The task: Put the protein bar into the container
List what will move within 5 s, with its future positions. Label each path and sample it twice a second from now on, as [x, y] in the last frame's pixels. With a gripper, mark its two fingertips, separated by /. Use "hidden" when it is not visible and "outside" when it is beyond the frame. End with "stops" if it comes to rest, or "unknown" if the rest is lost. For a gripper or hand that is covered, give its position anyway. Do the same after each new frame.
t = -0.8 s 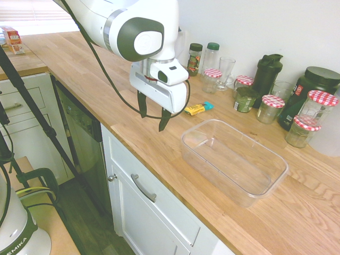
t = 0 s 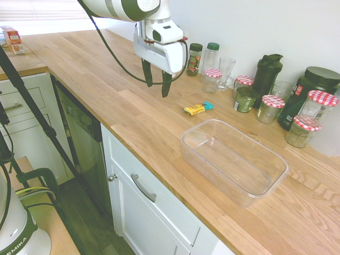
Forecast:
yellow and teal protein bar: [199, 108] [199, 108] [199, 108] [199, 108] [199, 108] [199, 108] [199, 109] [201, 110] [204, 107] [214, 90] [232, 92]
gripper: [166, 95]/[152, 85] [189, 95]/[175, 87] [197, 104]/[184, 96] [203, 104]/[189, 96] [204, 109]/[190, 101] [206, 114]/[192, 106] [206, 114]/[192, 106] [206, 113]/[194, 106] [204, 110]/[199, 108] [211, 86]/[206, 84] [236, 87]/[231, 83]

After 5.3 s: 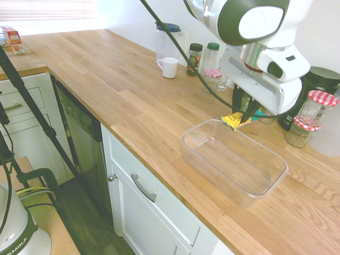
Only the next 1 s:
yellow and teal protein bar: [242, 118] [241, 136] [241, 152]
gripper: [243, 121]/[237, 115] [243, 144]/[237, 138] [242, 154]/[237, 149]

